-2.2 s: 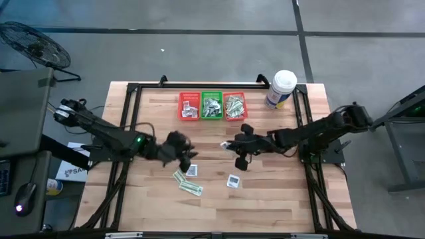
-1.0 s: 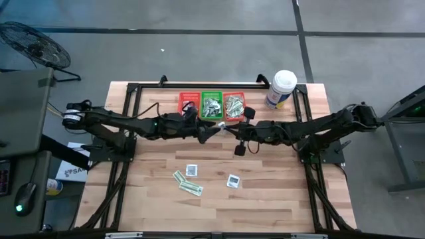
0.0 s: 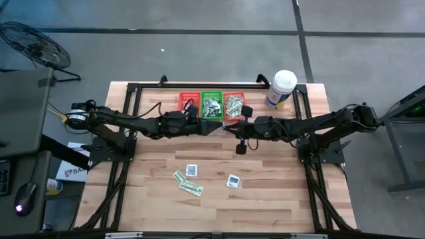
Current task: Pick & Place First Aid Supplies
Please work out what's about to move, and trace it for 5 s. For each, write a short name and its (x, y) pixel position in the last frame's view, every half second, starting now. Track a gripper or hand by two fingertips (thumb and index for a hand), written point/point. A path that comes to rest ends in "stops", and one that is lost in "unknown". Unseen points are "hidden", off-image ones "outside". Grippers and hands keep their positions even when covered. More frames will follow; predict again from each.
small white square packet: (222, 126) (221, 125) (221, 125) (219, 123) (216, 118) (210, 106) stops
robot's left gripper: (221, 122)/(223, 122) (220, 123)/(223, 124) (221, 124)/(222, 124) (221, 124)/(222, 124) (214, 115)/(214, 115) (208, 103)/(208, 103) (210, 101)/(211, 101) (208, 96)/(214, 99) (208, 103)/(214, 106) (209, 126)/(214, 131) (193, 147)/(198, 155)
robot's right gripper: (223, 128)/(223, 128) (222, 127)/(222, 127) (222, 128)/(222, 128) (222, 131)/(222, 128) (231, 131)/(234, 122) (235, 127)/(239, 118) (237, 119)/(242, 111) (238, 117)/(243, 110) (241, 124)/(244, 117) (243, 139)/(243, 131) (237, 161)/(237, 152)

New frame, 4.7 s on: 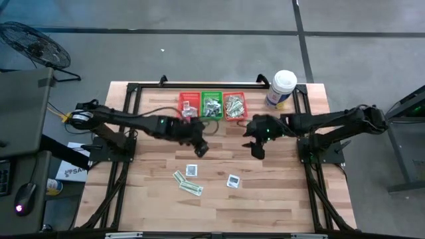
small white square packet: (233, 181) (233, 181) (233, 181) (229, 183) (229, 183) (229, 182) (230, 170) (228, 159) (228, 148) (228, 136) (227, 129)
hand on the left: outside outside outside outside outside (207, 12)/(203, 22) (202, 24)/(197, 34) (213, 24)/(210, 30) (228, 8)/(225, 15) (233, 4)/(228, 10) (227, 7)/(225, 13)
hand on the right: outside outside outside outside outside (263, 9)/(266, 13) (256, 10)/(259, 15) (253, 6)/(256, 11) (254, 7)/(258, 12) (253, 9)/(258, 14) (251, 11)/(256, 16)
robot's left gripper: (203, 134)/(208, 141) (190, 157)/(194, 165) (185, 166)/(189, 175) (183, 168)/(187, 177) (182, 168)/(186, 177) (182, 170)/(186, 178) (182, 169)/(186, 178) (192, 160)/(197, 168) (198, 143)/(203, 150) (212, 121)/(219, 126) (221, 123)/(228, 125)
robot's right gripper: (242, 146)/(243, 137) (236, 175)/(236, 166) (235, 187)/(234, 177) (234, 188)/(233, 179) (234, 184)/(233, 181) (233, 182)/(233, 181) (233, 170)/(233, 170) (230, 159)/(230, 159) (228, 151)/(228, 151) (227, 133)/(227, 133) (228, 125)/(228, 125)

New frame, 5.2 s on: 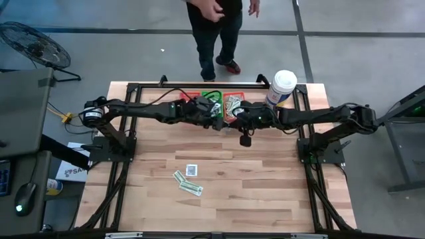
small white square packet: (227, 127) (227, 127) (227, 127) (226, 127) (221, 120) (215, 113) (210, 106) stops
hand on the left: (222, 9)/(223, 15) (214, 17)/(202, 32) outside outside outside outside outside outside outside outside outside
robot's left gripper: (221, 122)/(228, 124) (222, 122)/(227, 123) (225, 124)/(229, 125) (227, 124)/(227, 125) (225, 120)/(225, 120) (211, 104)/(211, 104) (210, 107)/(210, 107) (208, 107)/(215, 107) (203, 101)/(212, 105) (195, 122)/(204, 128) (180, 147)/(189, 155)
robot's right gripper: (228, 126)/(228, 126) (227, 126)/(227, 126) (227, 126)/(227, 126) (228, 127)/(228, 126) (231, 127)/(232, 119) (245, 115)/(248, 106) (247, 116)/(250, 107) (249, 118)/(252, 110) (248, 120)/(251, 111) (248, 121)/(251, 114) (246, 128)/(249, 121)

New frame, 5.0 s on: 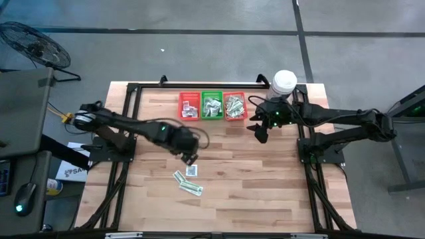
small white square packet: (191, 170) (191, 170) (191, 170) (192, 171) (193, 171) (193, 173) (199, 172) (207, 169) (215, 167) (223, 165) (227, 164)
robot's left gripper: (181, 146)/(190, 153) (177, 168)/(184, 176) (184, 161)/(186, 174) (190, 165)/(189, 177) (190, 167)/(189, 178) (190, 171)/(190, 176) (192, 173)/(192, 173) (208, 168)/(208, 168) (223, 166)/(223, 166) stops
robot's right gripper: (247, 128)/(249, 120) (244, 144)/(247, 136) (239, 167)/(241, 158) (238, 177)/(239, 168) (238, 178)/(239, 169) (238, 178)/(239, 169) (236, 178)/(236, 169) (233, 176)/(231, 166) (229, 170)/(226, 160) (227, 165)/(227, 162) (227, 166)/(227, 166)

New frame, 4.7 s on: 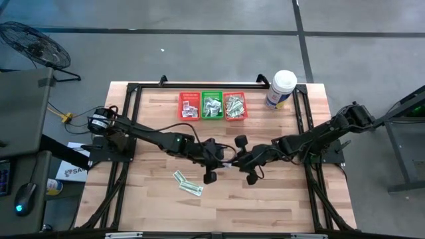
small white square packet: (226, 164) (228, 164) (234, 157) (229, 136) (223, 114) (218, 101) (216, 100) stops
robot's left gripper: (225, 165)/(225, 165) (225, 163)/(225, 164) (219, 142)/(223, 153) (199, 119)/(205, 127) (197, 92)/(201, 101) (190, 82)/(193, 89) (184, 76)/(187, 82) (184, 76)/(187, 82) (184, 77)/(186, 84) (181, 78)/(183, 85) (178, 92)/(180, 99)
robot's right gripper: (227, 164)/(227, 164) (228, 166)/(228, 166) (234, 159)/(234, 159) (235, 142)/(235, 142) (225, 112)/(225, 112) (214, 103)/(214, 103) (214, 109)/(214, 109) (215, 106)/(215, 106) (213, 106)/(214, 105) (212, 101)/(216, 97) (219, 99)/(223, 95)

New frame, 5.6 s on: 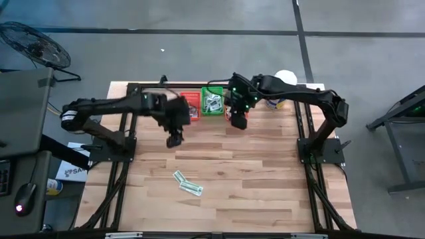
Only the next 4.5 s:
green-white wrapped bandage: (181, 179) (181, 179) (181, 179) (182, 179) (184, 179) (185, 179) (187, 179) (187, 178) (189, 178) (206, 167)
robot's left gripper: (183, 129)/(184, 138) (181, 158)/(179, 168) (182, 168)/(178, 177) (182, 171)/(177, 179) (183, 170)/(178, 178) (182, 173)/(180, 177) (180, 174)/(180, 174) (183, 168)/(183, 168) (180, 162)/(180, 162) (197, 150)/(197, 150)
robot's right gripper: (229, 119)/(230, 112) (242, 141)/(242, 135) (256, 149)/(256, 143) stops

